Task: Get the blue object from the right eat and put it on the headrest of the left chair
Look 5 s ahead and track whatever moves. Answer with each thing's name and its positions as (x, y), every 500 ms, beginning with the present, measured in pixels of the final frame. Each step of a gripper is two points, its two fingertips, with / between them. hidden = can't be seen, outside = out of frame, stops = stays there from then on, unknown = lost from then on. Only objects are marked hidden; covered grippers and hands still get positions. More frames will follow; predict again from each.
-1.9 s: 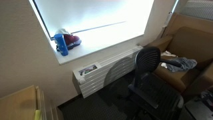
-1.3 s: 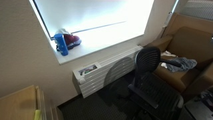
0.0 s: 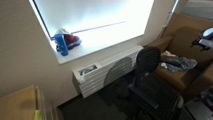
gripper: (200, 51)/(191, 47) (201, 51)/(193, 47) (202, 58)/(195, 53) (201, 60)/(195, 55) (198, 64)/(193, 59) (195, 64)/(191, 59) (194, 66)/(190, 62) (194, 65)/(190, 60) (193, 65)/(189, 61) (191, 63)/(190, 62) (191, 54)/(191, 54)

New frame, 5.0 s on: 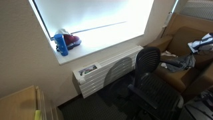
blue-gray cloth: (181, 63) (182, 52) (181, 31) (181, 32) (171, 35) (164, 36) (162, 34) (160, 33) (165, 32) (167, 35) (148, 43)
gripper: (191, 54)/(191, 54) (194, 34)/(194, 33) (196, 9)/(196, 8) (195, 9)/(195, 9) (179, 16)/(179, 16) (178, 11)/(178, 11) (188, 2)/(188, 2) (181, 1)/(181, 1) (182, 2)/(182, 2) (178, 5)/(178, 5) (158, 17)/(158, 17)

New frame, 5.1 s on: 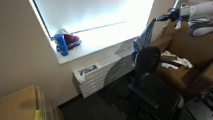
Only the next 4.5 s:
blue-gray cloth: (142, 44) (142, 34) (144, 42) (146, 52) (148, 61) (140, 53) (146, 44) (155, 42) (157, 46) (155, 52)
gripper: (154, 20)/(153, 20) (153, 4)/(153, 4) (164, 11)/(164, 11) (161, 38)/(161, 38) (155, 41)/(155, 41) (152, 33)/(153, 33) (163, 17)/(163, 17) (177, 19)/(177, 19) (186, 32)/(186, 32) (183, 54)/(181, 52)

